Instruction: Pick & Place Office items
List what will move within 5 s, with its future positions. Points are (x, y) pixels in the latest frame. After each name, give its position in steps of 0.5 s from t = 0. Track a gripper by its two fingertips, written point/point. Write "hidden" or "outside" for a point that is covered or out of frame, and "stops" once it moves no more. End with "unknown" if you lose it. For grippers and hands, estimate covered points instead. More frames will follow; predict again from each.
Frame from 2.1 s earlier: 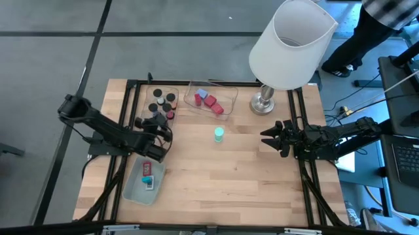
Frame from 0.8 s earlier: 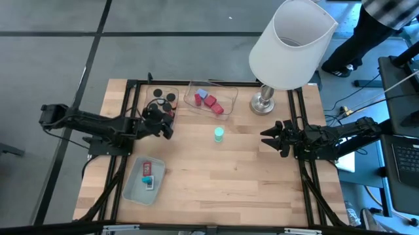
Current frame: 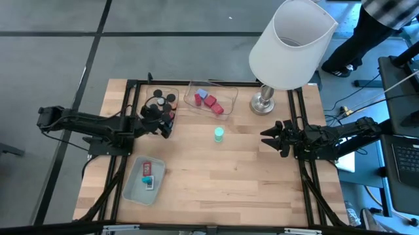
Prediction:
mint green bottle: (219, 134) (219, 134) (219, 134) (219, 134) (219, 134) (219, 135) (214, 132) (193, 124) (161, 117) (153, 119) (152, 122)
robot's left gripper: (165, 112)/(173, 120) (169, 108)/(177, 118) (192, 119)/(197, 131) (211, 125)/(216, 139) (219, 124)/(224, 137) (220, 127)/(224, 138) (221, 128)/(223, 136) (194, 114)/(199, 122) (160, 109)/(167, 115) (150, 112)/(157, 117) (148, 117)/(155, 120)

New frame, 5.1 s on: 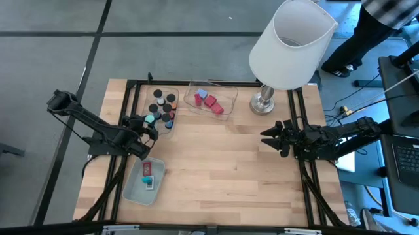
robot's left gripper: (148, 116)/(155, 120) (148, 116)/(156, 120) (148, 116)/(157, 121) (152, 110)/(161, 117) (177, 122)/(180, 135) (190, 126)/(189, 139) (177, 113)/(178, 124) (168, 112)/(170, 123) (165, 113)/(166, 124) stops

